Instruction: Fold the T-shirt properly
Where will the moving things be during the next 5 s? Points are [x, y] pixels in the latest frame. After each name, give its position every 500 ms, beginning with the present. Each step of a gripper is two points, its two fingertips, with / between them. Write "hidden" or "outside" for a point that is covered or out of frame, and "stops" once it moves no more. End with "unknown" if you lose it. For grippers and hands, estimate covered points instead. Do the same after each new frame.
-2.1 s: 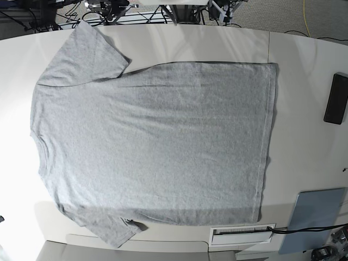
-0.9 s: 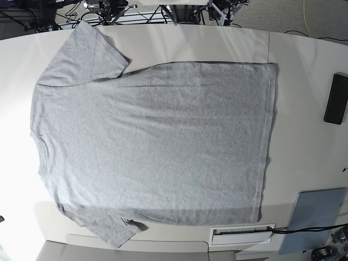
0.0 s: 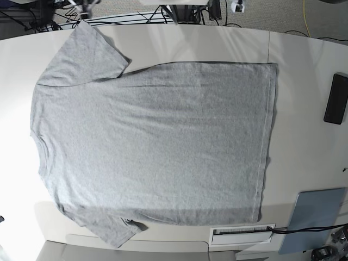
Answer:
robot's left gripper: outside outside [273, 42]/[265, 34] [272, 69]/[265, 57] [271, 78]/[264, 66] [261, 85]/[255, 74] [258, 77]/[257, 76] stops
robot's right gripper: outside outside [67, 31]/[62, 34] [55, 51]/[50, 55] [52, 60]/[47, 63] [51, 58]/[46, 62] [56, 51]/[52, 55] [51, 50]/[43, 63] [50, 47]/[46, 61] [63, 46]/[60, 59] [70, 49]/[67, 62]

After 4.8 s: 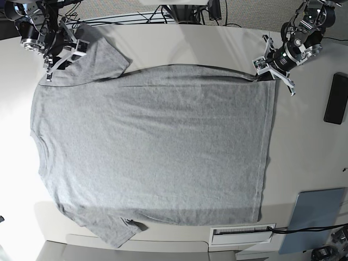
grey T-shirt: [148, 140] [148, 141] [148, 141] [148, 138] [150, 126] [151, 117] [152, 110] [154, 122] [154, 130] stops
robot's left gripper: [257, 77]/[257, 76] [257, 77]/[256, 76] [257, 77]/[256, 76] [257, 76]/[257, 76] [260, 52]/[260, 51] [261, 37]/[260, 36] [267, 30]/[266, 30] [281, 60]/[280, 60] [278, 79]/[277, 78] [278, 90]/[277, 89] [279, 95]/[278, 95]
robot's right gripper: [69, 49]/[66, 62] [70, 57]/[66, 70] [70, 60]/[67, 68] [65, 60]/[64, 61] [63, 39]/[62, 40] [61, 22]/[61, 23] [61, 20]/[60, 21] [53, 61]/[53, 62] [64, 84]/[63, 85] [72, 103]/[72, 104] [73, 110]/[73, 111]

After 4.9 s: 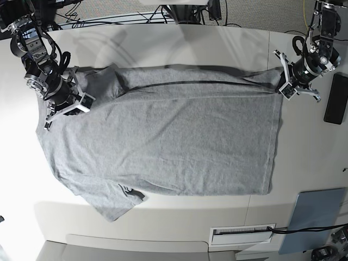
grey T-shirt: [154, 133] [155, 133] [155, 134] [155, 134] [155, 134] [155, 134] [155, 133] [154, 126] [150, 113] [151, 107] [151, 106]
robot's left gripper: [278, 94]/[278, 94] [274, 94]/[274, 93] [279, 106]/[278, 105] [278, 108]/[275, 104] [279, 109]/[271, 101] [280, 107]/[280, 107] [264, 95]/[264, 95] [269, 77]/[269, 77] [274, 60]/[274, 60] [276, 51]/[275, 51] [280, 72]/[280, 72]
robot's right gripper: [73, 110]/[73, 111] [74, 110]/[74, 111] [74, 113]/[73, 114] [75, 112]/[73, 115] [79, 106]/[72, 116] [58, 97]/[58, 98] [59, 86]/[59, 86] [53, 65]/[53, 65] [44, 44]/[44, 44] [45, 45]/[45, 45] [44, 65]/[43, 65]

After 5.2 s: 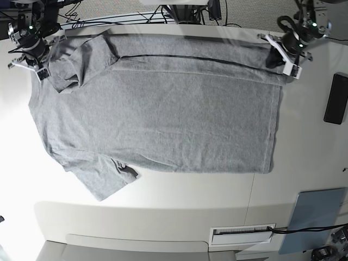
grey T-shirt: [152, 106] [152, 103] [153, 97] stops
robot's left gripper: [269, 70]/[269, 70] [264, 54]/[264, 54] [266, 44]/[265, 44] [270, 41]/[269, 41] [272, 58]/[271, 58] [291, 110]/[277, 106] [280, 140]/[268, 139] [286, 155]/[275, 156] [275, 155]/[264, 155] [270, 155]/[269, 155] [270, 155]/[268, 155]
robot's right gripper: [46, 64]/[46, 64] [48, 52]/[47, 52] [48, 39]/[48, 39] [49, 42]/[49, 42] [50, 59]/[49, 60] [58, 88]/[43, 96] [60, 85]/[46, 92] [60, 83]/[46, 90] [59, 82]/[45, 89] [59, 83]/[45, 90] [58, 119]/[43, 123]

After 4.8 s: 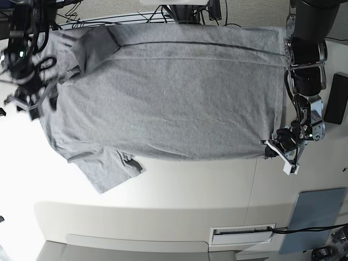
robot's left gripper: [270, 155]/[268, 155] [269, 154]/[268, 154] [269, 154]/[268, 154] [269, 154]/[268, 154] [269, 155]/[268, 155] [269, 155]/[268, 155] [268, 148]/[267, 148] stops
robot's right gripper: [57, 103]/[42, 109] [67, 141]/[54, 145] [67, 156]/[55, 158] [76, 151]/[63, 154] [60, 149]/[59, 150] [52, 163]/[52, 163] [59, 162]/[49, 165] [76, 165]/[64, 168] [71, 156]/[59, 159] [70, 153]/[64, 154] [61, 152]/[61, 152]

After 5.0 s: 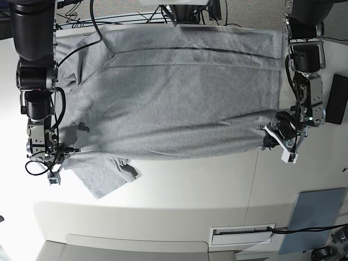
grey T-shirt: [152, 95] [152, 94] [152, 87] [151, 78] [151, 74] stops
robot's left gripper: [267, 148]/[266, 147] [267, 148]/[266, 148] [264, 144]/[263, 144] [274, 119]/[273, 119] [272, 103]/[271, 103] stops
robot's right gripper: [61, 152]/[61, 152] [50, 150]/[50, 150] [40, 140]/[39, 140] [35, 114]/[34, 114] [36, 87]/[35, 87] [36, 71]/[36, 72] [37, 73]/[36, 73] [54, 83]/[46, 89] [65, 80]/[60, 88] [67, 74]/[62, 82] [67, 72]/[62, 80]

